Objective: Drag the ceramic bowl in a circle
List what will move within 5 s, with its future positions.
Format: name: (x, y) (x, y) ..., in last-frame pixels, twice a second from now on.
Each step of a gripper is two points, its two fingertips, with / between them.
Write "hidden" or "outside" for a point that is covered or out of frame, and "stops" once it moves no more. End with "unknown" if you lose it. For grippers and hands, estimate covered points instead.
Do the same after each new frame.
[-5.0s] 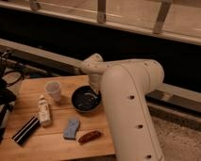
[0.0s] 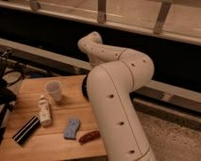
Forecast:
black ceramic bowl: (96, 87) (98, 88) (99, 88) (96, 91) (92, 93) (91, 93) (91, 92) (91, 91) (91, 91) stops
robot's right gripper: (102, 77)/(103, 77) (109, 78)/(115, 77) (105, 78)/(106, 77) (101, 80)/(102, 79) (98, 81)/(101, 79) (94, 83)/(99, 81) (98, 83)/(99, 82) (101, 83)/(105, 81) (96, 83)/(101, 81) (99, 82)/(104, 81) (99, 82)/(104, 81)

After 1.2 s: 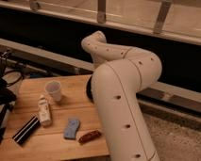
black ceramic bowl: (100, 89) (93, 92) (91, 93) (91, 93) (91, 92) (91, 91) (91, 90) (91, 90) (90, 90) (91, 91) (95, 91)
robot's right gripper: (105, 79)/(106, 78) (99, 80)/(100, 80) (94, 83)/(100, 80) (95, 82)/(97, 81) (99, 83)/(100, 83) (98, 83)/(104, 81) (97, 83)/(102, 81) (99, 82)/(104, 81) (97, 83)/(105, 81) (93, 84)/(107, 79) (100, 78)/(105, 77)

